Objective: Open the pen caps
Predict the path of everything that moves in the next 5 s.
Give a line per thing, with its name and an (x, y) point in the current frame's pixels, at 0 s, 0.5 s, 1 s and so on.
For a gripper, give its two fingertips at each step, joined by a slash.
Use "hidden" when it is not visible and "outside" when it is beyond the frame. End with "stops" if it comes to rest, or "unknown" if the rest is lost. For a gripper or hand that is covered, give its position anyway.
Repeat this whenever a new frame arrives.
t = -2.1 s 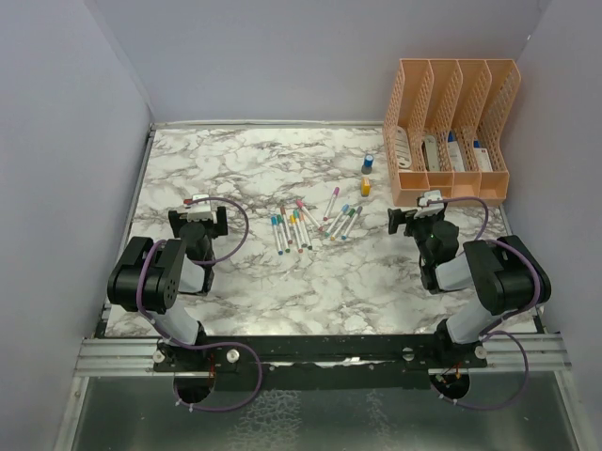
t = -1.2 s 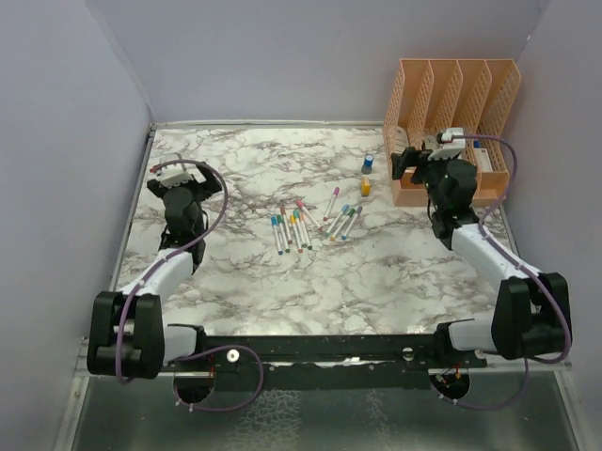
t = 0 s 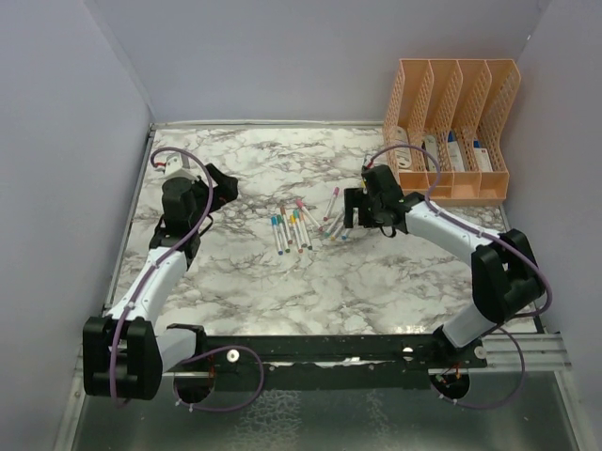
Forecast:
green-capped white pen: (342, 225) (342, 225) (342, 225) (342, 225) (342, 224) (340, 223) (337, 221) (331, 219) (330, 217) (335, 221) (341, 227)
grey-capped white pen: (352, 223) (352, 223) (352, 223) (352, 223) (351, 222) (348, 219) (344, 216) (336, 208) (333, 204) hidden hidden
robot's left gripper: (209, 191)/(235, 179) (210, 192)/(236, 181) (211, 192)/(236, 182) (211, 193)/(236, 183) (211, 193)/(236, 183) (211, 195)/(237, 184) (212, 197)/(237, 186) (212, 197)/(237, 186) (211, 197)/(236, 187) (212, 201)/(237, 190) (213, 204)/(237, 192)
robot's right gripper: (346, 221)/(372, 220) (350, 227)/(370, 227) (346, 223)/(365, 223) (347, 225)/(364, 225) (340, 226)/(361, 226) (329, 221)/(350, 223) (327, 217)/(349, 219) (316, 208)/(338, 209) (316, 205)/(337, 202) (316, 210)/(334, 204) (325, 221)/(340, 216)

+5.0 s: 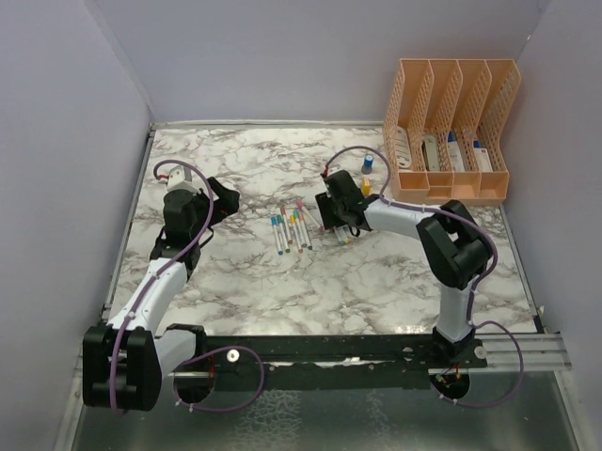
green-capped white pen: (341, 227) (340, 227) (340, 227) (343, 226) (343, 225) (343, 225) (343, 225) (342, 225) (342, 222) (341, 215) (339, 210)
robot's left gripper: (213, 204)/(237, 192) (213, 202)/(237, 191) (214, 204)/(238, 193) (217, 205)/(241, 194) (217, 205)/(241, 194) (217, 205)/(241, 194) (219, 205)/(243, 194) (219, 204)/(243, 193) (232, 202)/(256, 194) (278, 198)/(300, 191) (306, 197)/(325, 191)
robot's right gripper: (326, 222)/(341, 217) (331, 228)/(353, 220) (345, 216)/(361, 212) (342, 224)/(357, 219) (342, 221)/(357, 217) (345, 225)/(355, 222) (346, 232)/(355, 229) (344, 235)/(350, 233) (347, 234)/(349, 233) (341, 217)/(344, 216) (330, 216)/(332, 215)

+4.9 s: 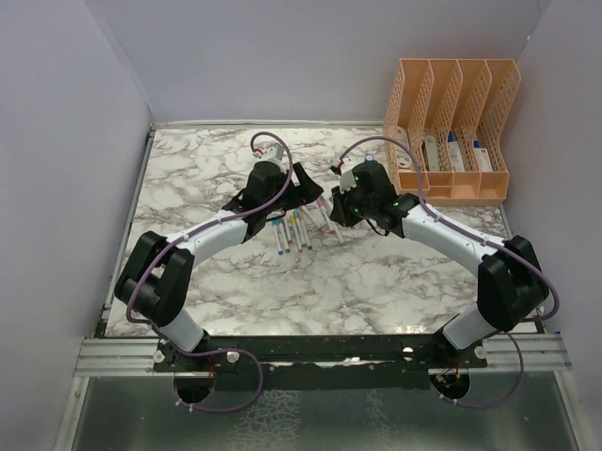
green-capped white pen: (340, 210) (335, 210) (331, 209) (329, 209) (328, 208) (331, 215) (334, 240) (318, 261) (298, 278) (294, 285) (293, 286)
robot's left gripper: (302, 196)/(322, 190) (313, 196)/(324, 193) (320, 192)/(321, 191) (319, 198)/(320, 197) (323, 198)/(324, 198) (320, 192)/(321, 192) (276, 152)/(277, 151) (220, 171)/(221, 170) (213, 184)/(215, 184) (207, 186)/(217, 184) (206, 167)/(221, 162)
robot's right gripper: (332, 217)/(334, 215) (327, 219)/(329, 218) (325, 221)/(328, 218) (318, 219)/(328, 213) (316, 218)/(322, 214) (317, 212)/(319, 212) (329, 241)/(331, 240) (312, 264)/(313, 263) (297, 275)/(299, 274) (289, 282)/(293, 281) (280, 284)/(300, 276)

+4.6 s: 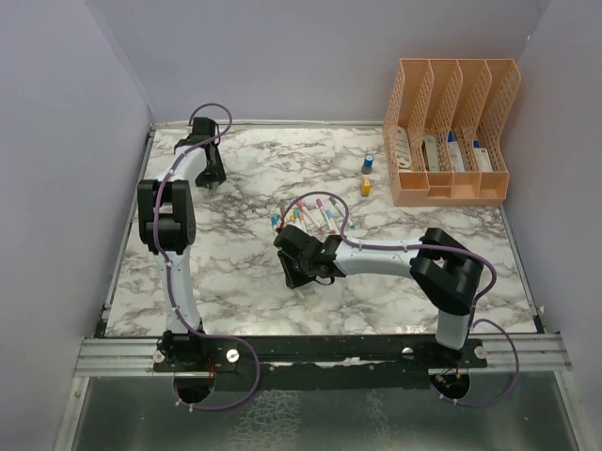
grey-capped white pen: (341, 213) (341, 213) (341, 213) (341, 213) (341, 213) (341, 210) (336, 195) (329, 209) stops
robot's left gripper: (206, 186)/(217, 183) (208, 167)/(225, 160) (233, 189)/(258, 178) (247, 187)/(271, 178) (252, 188)/(275, 179) (277, 198)/(300, 190) (300, 194)/(321, 183) (314, 192)/(332, 182) (321, 188)/(327, 185) (323, 187)/(325, 186) (331, 193)/(333, 192)
robot's right gripper: (288, 283)/(293, 281) (280, 278)/(302, 268) (324, 223)/(344, 216) (341, 218)/(356, 214) (339, 217)/(348, 215) (345, 214)/(346, 214) (337, 200)/(338, 200) (327, 210)/(328, 210) (323, 211)/(324, 210) (322, 211)/(325, 210) (315, 214)/(328, 207)

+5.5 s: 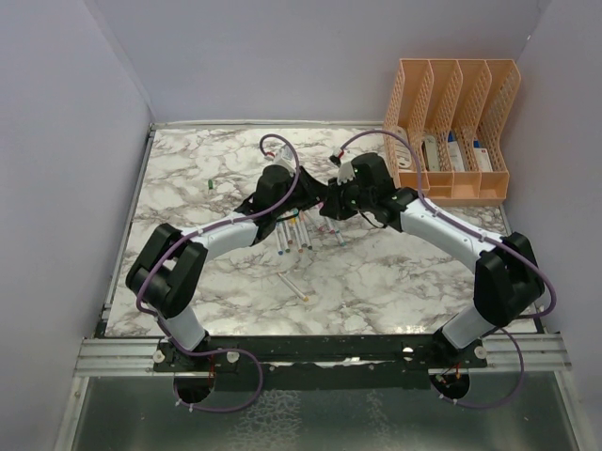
grey-capped white pen: (325, 209) (340, 237) (319, 273) (311, 279) (305, 285) (299, 290) stops
robot's left gripper: (332, 191)/(334, 190) (285, 148)/(286, 147) (268, 175)/(270, 173) (248, 181)/(251, 180) (242, 185)/(244, 184) (237, 185)/(239, 184) (237, 185)/(239, 183) (230, 173)/(232, 172) (223, 177)/(225, 176) (218, 181)/(228, 174) (210, 175)/(224, 165)
robot's right gripper: (321, 211)/(323, 211) (327, 232)/(329, 231) (312, 274)/(313, 272) (302, 277)/(304, 276) (294, 292)/(296, 290) (293, 287)/(295, 286) (292, 287)/(299, 283) (294, 276)/(306, 270) (301, 242)/(318, 234) (319, 225)/(336, 219) (326, 219)/(342, 213)

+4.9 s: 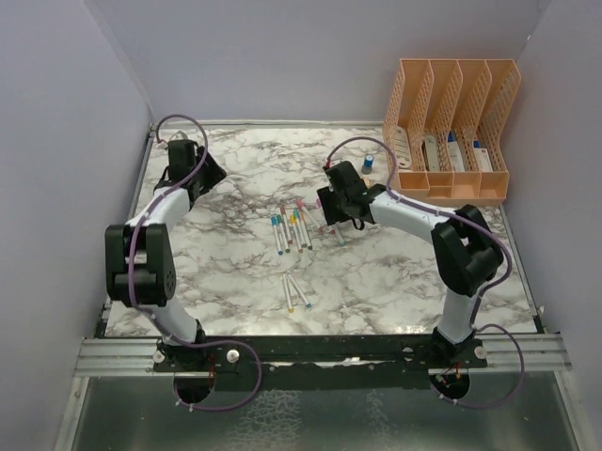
light-blue-capped white pen: (336, 227) (336, 227) (336, 227) (337, 226) (331, 211) (325, 211) (323, 211) (322, 211) (321, 210) (321, 209) (328, 217)
robot's left gripper: (211, 182)/(224, 172) (216, 188)/(231, 177) (223, 189)/(237, 178) (240, 190)/(254, 180) (290, 192)/(305, 184) (305, 194)/(319, 187) (313, 195)/(321, 191) (317, 193)/(319, 192) (322, 192)/(323, 191) (331, 198)/(333, 197) (330, 191)/(332, 190)
robot's right gripper: (328, 218)/(344, 212) (329, 232)/(344, 225) (336, 238)/(344, 235) (341, 235)/(342, 234) (335, 222)/(337, 221) (326, 220)/(327, 219) (322, 218)/(324, 217) (323, 223)/(325, 222) (315, 225)/(331, 216) (317, 219)/(324, 216) (321, 217)/(323, 216)

